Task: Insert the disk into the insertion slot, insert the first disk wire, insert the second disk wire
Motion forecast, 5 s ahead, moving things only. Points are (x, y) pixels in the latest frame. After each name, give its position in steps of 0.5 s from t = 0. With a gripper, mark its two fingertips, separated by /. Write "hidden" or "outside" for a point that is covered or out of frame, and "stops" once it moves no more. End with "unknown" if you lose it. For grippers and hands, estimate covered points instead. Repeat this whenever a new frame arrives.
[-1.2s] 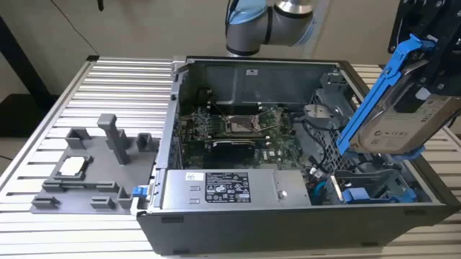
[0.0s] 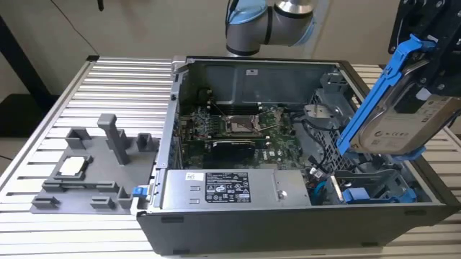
hard disk in blue caddy: (408, 105) (409, 106) (410, 107) (411, 108) (411, 110) (411, 111) (411, 112) (411, 113) (410, 114) (406, 116) (404, 118)
gripper: (392, 98)/(403, 110) (392, 99)/(404, 111) (393, 100)/(404, 112) (393, 102)/(405, 114) (394, 103)/(406, 115) (395, 104)/(406, 116) (395, 105)/(406, 117) (394, 106)/(406, 118) (393, 108)/(404, 120) (390, 110)/(401, 122) (388, 110)/(398, 122)

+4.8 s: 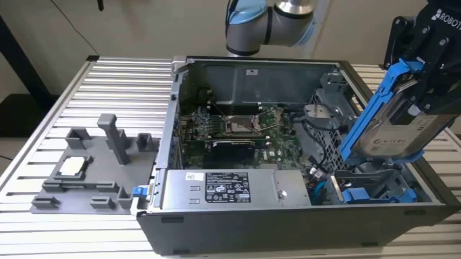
hard disk in blue caddy: (404, 117) (403, 119) (401, 120) (400, 122) (398, 123) (397, 125) (395, 126) (394, 128) (392, 129) stops
gripper: (388, 109)/(398, 122) (387, 111)/(397, 123) (385, 113)/(395, 125) (384, 115)/(394, 127) (384, 116)/(393, 129) (383, 118)/(392, 130) (381, 120)/(390, 132) (380, 122)/(389, 134) (379, 123)/(388, 136) stops

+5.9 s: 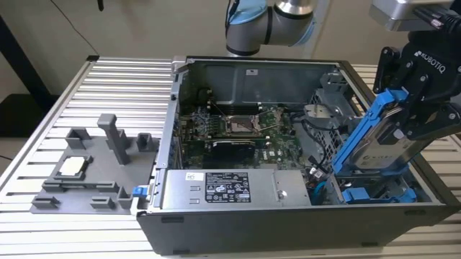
hard disk in blue caddy: (389, 135) (389, 138) (389, 141) (390, 144) (389, 147) (388, 149) (386, 152) (384, 156) (383, 160) (381, 163) (377, 170)
gripper: (378, 128)/(386, 140) (378, 130)/(387, 142) (378, 132)/(387, 144) (380, 135)/(389, 148) (381, 139)/(390, 151) (381, 141)/(390, 154) (378, 144)/(387, 157) (376, 148)/(384, 161) (373, 152)/(381, 165) (370, 155)/(379, 168) (369, 157)/(377, 170)

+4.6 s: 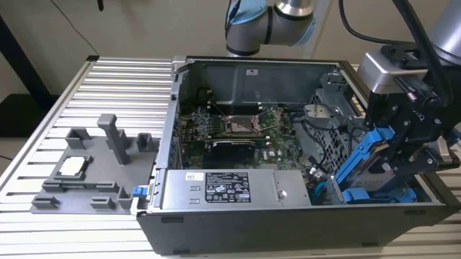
hard disk in blue caddy: (380, 164) (376, 172) (372, 180) (367, 190) stops
gripper: (370, 156)/(378, 169) (369, 157)/(377, 170) (369, 157)/(377, 170) (368, 155)/(379, 172) (372, 150)/(383, 168) (374, 146)/(385, 164) (375, 139)/(385, 156) (378, 137)/(389, 154) (382, 136)/(394, 153) (383, 132)/(393, 149) (385, 132)/(396, 149)

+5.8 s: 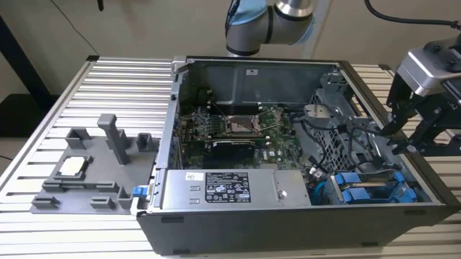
gripper: (388, 132)/(399, 148) (392, 131)/(404, 148) (394, 131)/(406, 147) (394, 132)/(405, 146) (397, 137)/(401, 142) (397, 137)/(401, 142) (399, 140)/(403, 145) (402, 147)/(406, 152) (401, 149)/(405, 154) (399, 152)/(403, 157) (396, 154)/(400, 159)

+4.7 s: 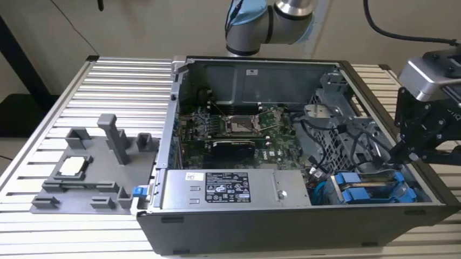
gripper: (398, 153)/(402, 158) (395, 154)/(399, 159) (394, 156)/(398, 161) (392, 159)/(396, 164) (390, 161)/(393, 166) (389, 162)/(392, 167) (389, 163)/(392, 168) (388, 164)/(391, 169) stops

